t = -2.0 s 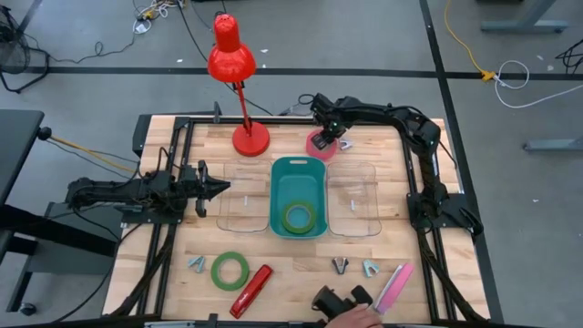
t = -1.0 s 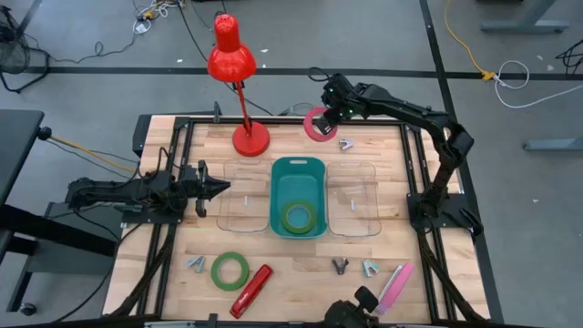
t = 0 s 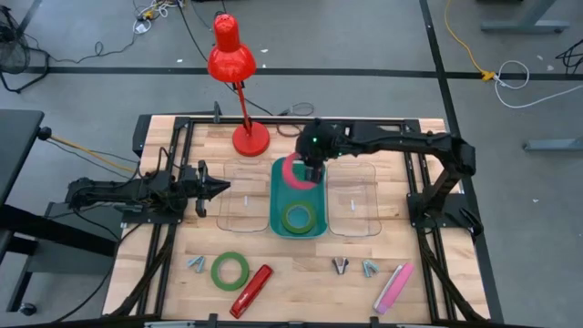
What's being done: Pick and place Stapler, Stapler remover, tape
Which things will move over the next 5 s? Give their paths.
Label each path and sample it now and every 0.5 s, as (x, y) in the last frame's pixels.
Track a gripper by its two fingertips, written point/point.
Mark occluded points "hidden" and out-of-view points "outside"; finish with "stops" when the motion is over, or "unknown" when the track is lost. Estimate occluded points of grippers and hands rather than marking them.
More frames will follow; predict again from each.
pink tape roll: (300, 171) (299, 190) (300, 194) (299, 190) (296, 188) stops
robot's right gripper: (301, 160)/(302, 154) (297, 180)/(297, 174) (303, 181)/(304, 175) (299, 177)/(300, 171) (299, 178)/(301, 167) (301, 180)/(303, 166) (304, 163)/(309, 149) (317, 145)/(323, 132) (344, 133)/(348, 120) (353, 123)/(356, 110) (356, 129)/(359, 116)

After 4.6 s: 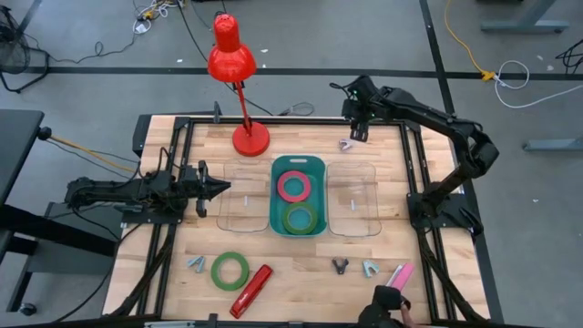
robot's right gripper: (353, 124)/(356, 111) (358, 132)/(361, 118) (364, 175)/(361, 161) (368, 212)/(359, 198) (384, 242)/(371, 230) (399, 281)/(383, 271) (405, 296)/(389, 286) (401, 303)/(386, 290) (407, 297)/(389, 283) (404, 289)/(391, 279) (403, 288)/(396, 283)

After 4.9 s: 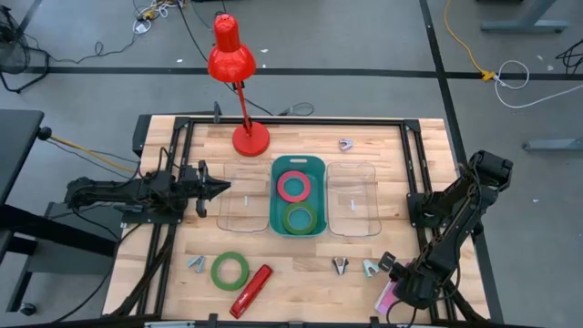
pink stapler: (394, 288) (382, 278) (370, 268) (362, 242) (354, 216) (346, 190) (342, 200) (337, 201) (330, 201) stops
robot's right gripper: (401, 287)/(394, 282) (402, 296)/(394, 292) (378, 260)/(371, 256) (364, 208)/(357, 206) (358, 183)/(351, 180) (352, 187)/(345, 186) (348, 197)/(341, 196) (342, 199)/(333, 198) (334, 198)/(322, 193) (335, 193)/(324, 185) (341, 197)/(334, 183)

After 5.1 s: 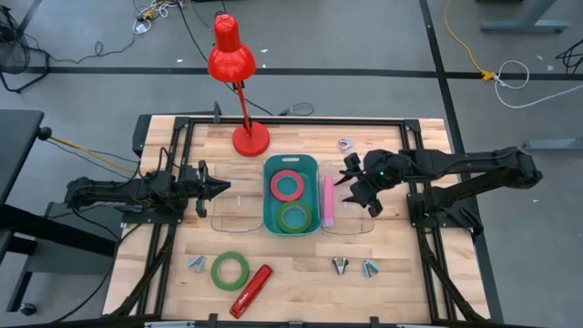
teal staple remover: (370, 268) (370, 268) (370, 268) (370, 268) (370, 268) (370, 268) (370, 268) (369, 268) (364, 269) (341, 272) (316, 229)
robot's right gripper: (343, 200)/(336, 185) (356, 227)/(345, 214) (380, 263)/(365, 253) (400, 275)/(385, 276) (394, 266)/(383, 273) (388, 264)/(380, 270) (382, 266)/(375, 270) (378, 268)/(378, 269) (376, 271)/(376, 271) (349, 276)/(349, 276) (319, 233)/(319, 233)

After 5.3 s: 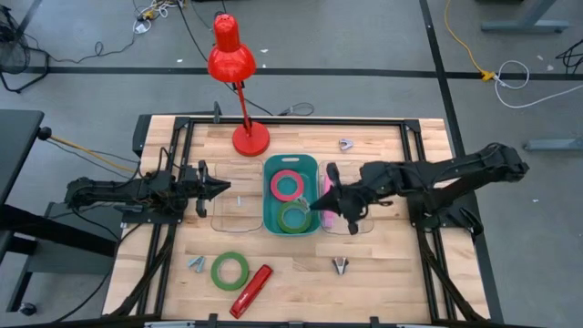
teal staple remover: (302, 204) (298, 170) (298, 144) (299, 139) (299, 140) (298, 146) (297, 152) stops
robot's left gripper: (231, 184)/(231, 186) (231, 184)/(231, 186) (230, 182)/(230, 183) (220, 168)/(220, 169) (221, 151)/(222, 160) (246, 147)/(251, 162) (270, 142)/(275, 156) (288, 140)/(292, 154) (290, 140)/(293, 152) (292, 144)/(296, 153) (293, 146)/(295, 150)
robot's right gripper: (311, 208)/(311, 208) (304, 176)/(304, 176) (304, 151)/(304, 151) (305, 146)/(305, 146) (305, 146)/(305, 146) (304, 148)/(304, 148) (304, 156)/(304, 156) stops

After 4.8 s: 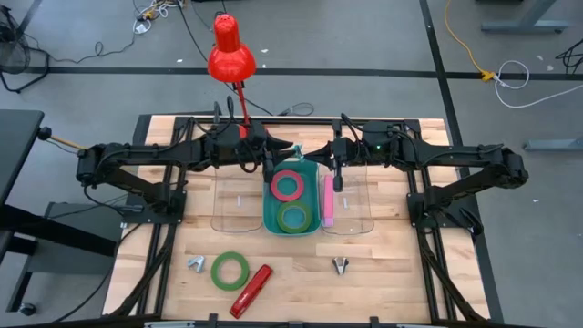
teal staple remover: (298, 151) (299, 151) (298, 151) (291, 154) (274, 164) (253, 177) (242, 190) (244, 193) stops
robot's left gripper: (293, 145)/(295, 151) (294, 147)/(294, 149) (294, 148)/(294, 148) (290, 151)/(290, 151) (269, 158)/(269, 158) (251, 173)/(251, 173) (241, 186)/(241, 186) (239, 186)/(240, 187) (237, 181)/(241, 189) (237, 184)/(239, 195) (221, 214)/(222, 226)
robot's right gripper: (305, 157)/(305, 157) (305, 157)/(305, 157) (305, 157)/(305, 156) (304, 157)/(304, 150) stops

